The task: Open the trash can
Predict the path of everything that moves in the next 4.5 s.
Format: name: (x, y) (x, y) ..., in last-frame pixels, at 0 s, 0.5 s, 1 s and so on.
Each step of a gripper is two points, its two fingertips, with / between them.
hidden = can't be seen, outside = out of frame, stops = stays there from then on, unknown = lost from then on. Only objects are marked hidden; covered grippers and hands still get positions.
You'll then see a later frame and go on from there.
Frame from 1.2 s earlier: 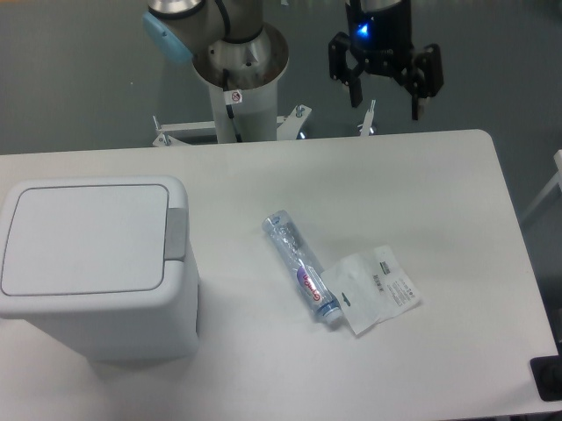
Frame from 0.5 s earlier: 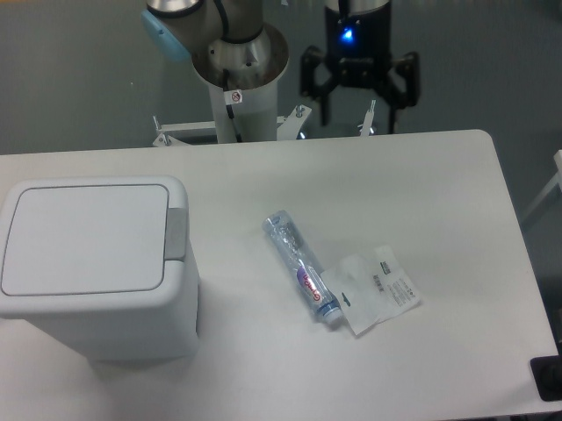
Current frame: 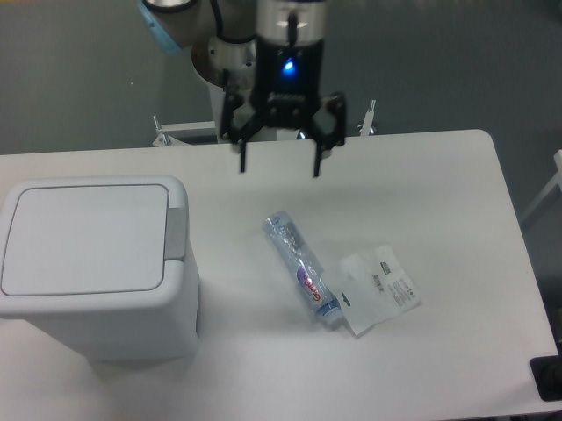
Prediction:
white trash can lid: (85, 239) (85, 239) (85, 239) (85, 239) (85, 239) (85, 239) (85, 239) (66, 234) (37, 226) (14, 219)
gripper: (312, 171)/(244, 167) (261, 230)/(192, 226) (244, 242)/(177, 236) (244, 245)/(178, 239) (244, 247)/(178, 241) (245, 248)/(179, 243) (245, 246)/(179, 240) (246, 247)/(180, 241) (247, 249)/(180, 243) (249, 237)/(180, 233)

